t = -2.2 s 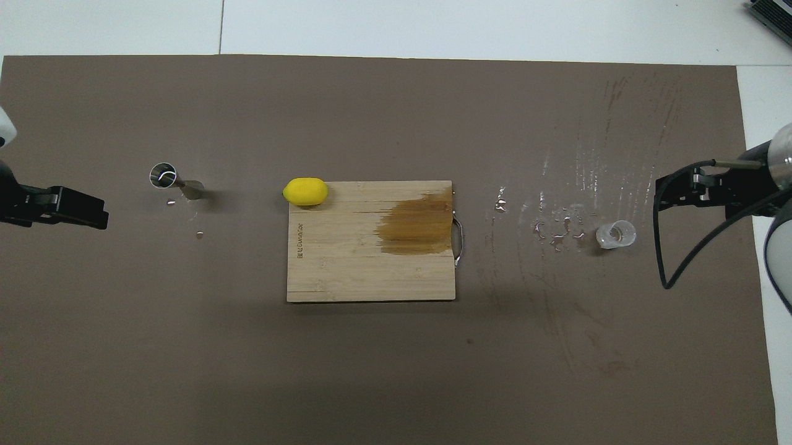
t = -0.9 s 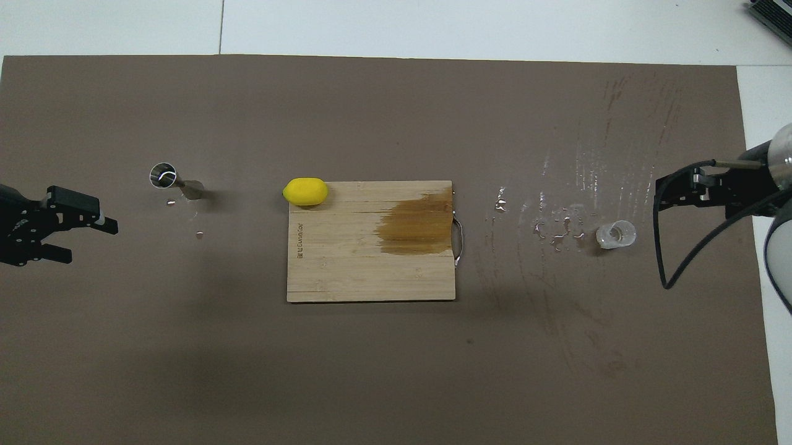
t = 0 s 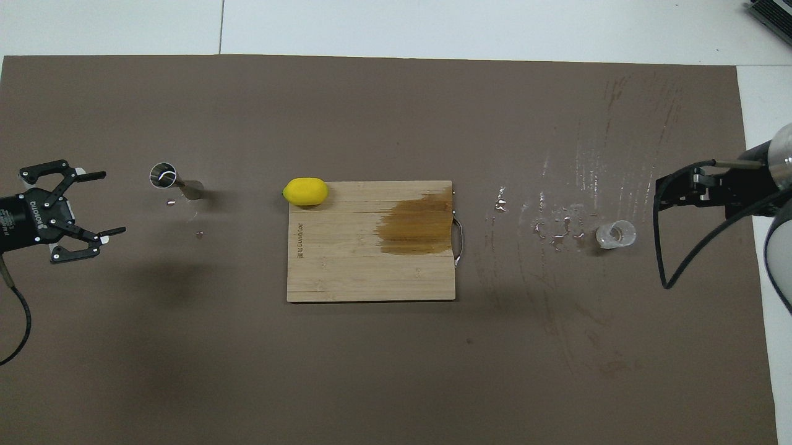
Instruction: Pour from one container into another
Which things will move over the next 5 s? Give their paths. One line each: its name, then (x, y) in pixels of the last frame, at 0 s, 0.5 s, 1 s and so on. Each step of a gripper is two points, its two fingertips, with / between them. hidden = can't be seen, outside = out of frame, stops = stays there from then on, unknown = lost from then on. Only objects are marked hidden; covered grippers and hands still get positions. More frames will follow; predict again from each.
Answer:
steel jigger: (176, 182) (176, 182) (176, 182) (176, 182) (177, 182) (194, 167) (254, 158) (359, 178) (413, 218) (423, 233) (426, 237)
robot's left gripper: (101, 175)/(120, 226) (112, 176)/(144, 212) (137, 173)/(169, 201) (150, 166)/(182, 191) (159, 169)/(178, 184) (158, 158)/(176, 173) (239, 134)/(256, 152) (364, 169)/(380, 190) (410, 208)/(425, 229) (417, 220)/(432, 241) (421, 224)/(435, 244)
robot's right gripper: (727, 211)/(660, 203) (727, 211)/(660, 203) (726, 213)/(659, 205) (723, 207)/(658, 190) (700, 224)/(656, 177) (665, 229)/(649, 176) (649, 236)/(643, 189) (636, 246)/(632, 204) (621, 252)/(617, 210) stops

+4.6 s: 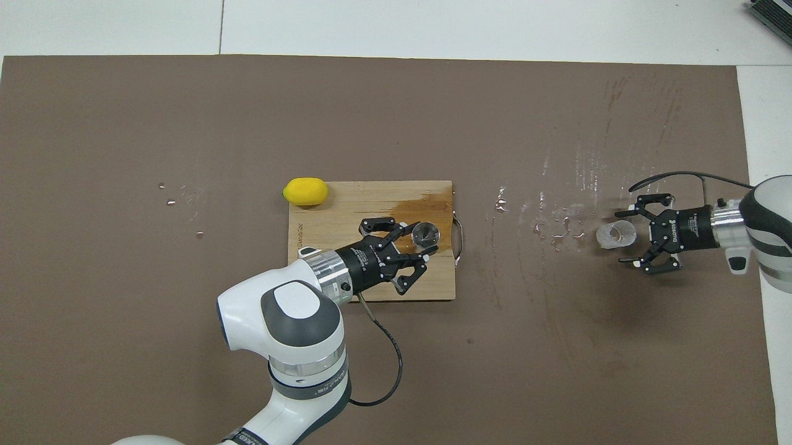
small clear glass: (615, 235) (615, 235) (615, 235) (615, 234) (616, 232) (596, 221) (555, 215) (510, 214) (494, 209) (484, 205) (465, 206)
robot's left gripper: (419, 223)/(434, 243) (421, 224)/(435, 244) (411, 215)/(437, 250) (389, 185)/(421, 230) (262, 93)/(297, 145) (160, 21)/(186, 85) (182, 92)/(153, 140) (169, 170)/(112, 178) (124, 211)/(59, 210) (87, 213)/(20, 216) (84, 220)/(16, 222)
robot's right gripper: (620, 258)/(616, 216) (619, 252)/(618, 211) (614, 252)/(616, 212) (609, 250)/(611, 218) (608, 244)/(609, 222) (590, 234)/(591, 210) (549, 227)/(550, 202) (503, 227)/(503, 203) (498, 221)/(498, 196) (485, 217)/(485, 192) (474, 219)/(473, 192)

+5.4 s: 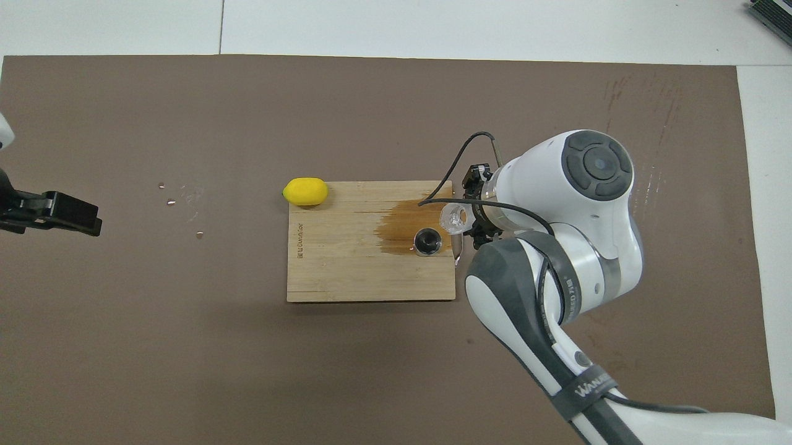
small clear glass: (455, 218) (447, 224) (442, 229) hidden hidden hidden hidden (446, 219) (477, 203) (528, 200) (575, 215)
robot's left gripper: (91, 227)/(21, 225) (76, 221)/(3, 221) stops
robot's right gripper: (469, 229)/(464, 203) (467, 230)/(461, 204) (464, 231)/(455, 206) (465, 232)/(453, 208) (464, 230)/(450, 206) (457, 237)/(445, 212) (454, 241)/(444, 215) (457, 233)/(453, 206) (483, 218)/(483, 192) (522, 214)/(524, 190) (574, 230)/(575, 207)

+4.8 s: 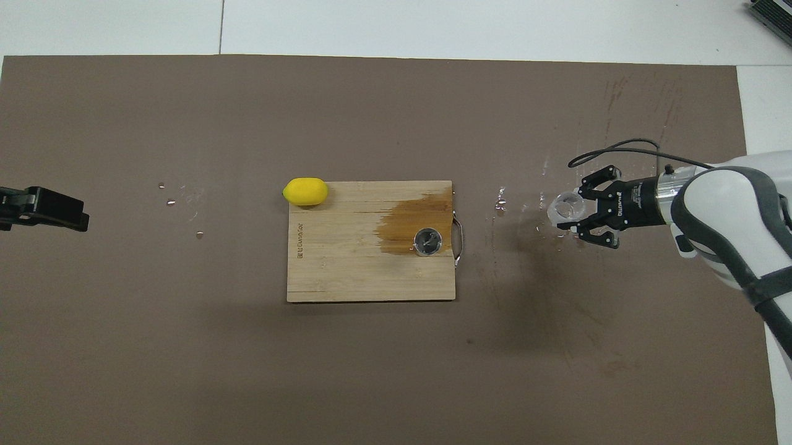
small clear glass: (566, 209) (596, 227) (610, 238) stops
robot's right gripper: (560, 224)/(562, 201) (590, 240)/(589, 217) (607, 249)/(605, 227) (611, 255)/(608, 225) (641, 262)/(637, 219) (665, 254)/(648, 210) (622, 236)/(588, 200) (678, 205)/(622, 189) (758, 205)/(691, 190) (768, 208)/(699, 200) (762, 208)/(694, 205)

